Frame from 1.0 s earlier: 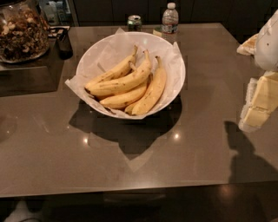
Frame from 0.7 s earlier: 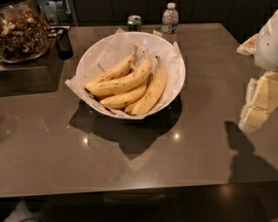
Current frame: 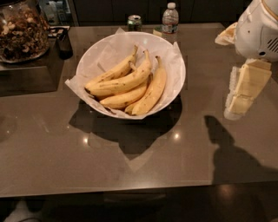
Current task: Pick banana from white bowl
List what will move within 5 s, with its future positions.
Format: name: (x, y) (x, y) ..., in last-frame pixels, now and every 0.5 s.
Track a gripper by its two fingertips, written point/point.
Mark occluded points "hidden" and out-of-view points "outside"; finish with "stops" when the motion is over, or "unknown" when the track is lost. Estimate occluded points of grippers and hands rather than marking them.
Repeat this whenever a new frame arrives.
robot gripper: (216, 42)/(231, 117) (181, 39)/(207, 110) (161, 40)/(190, 108) (141, 39)/(172, 100) (134, 49)/(157, 91) (132, 59)/(148, 87) (126, 59)/(143, 89) (119, 59)/(138, 92) (115, 59)/(135, 92) (115, 64)/(134, 95) (119, 71)/(133, 98)

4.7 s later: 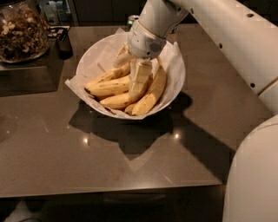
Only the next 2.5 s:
yellow spotted banana: (123, 82) (123, 82) (124, 83) (128, 78) (138, 70) (145, 66)
robot gripper: (115, 65)/(133, 95) (121, 74)/(132, 99) (126, 77)/(133, 98) (130, 71)/(136, 90) (140, 63)/(146, 84) (148, 60)/(154, 82)

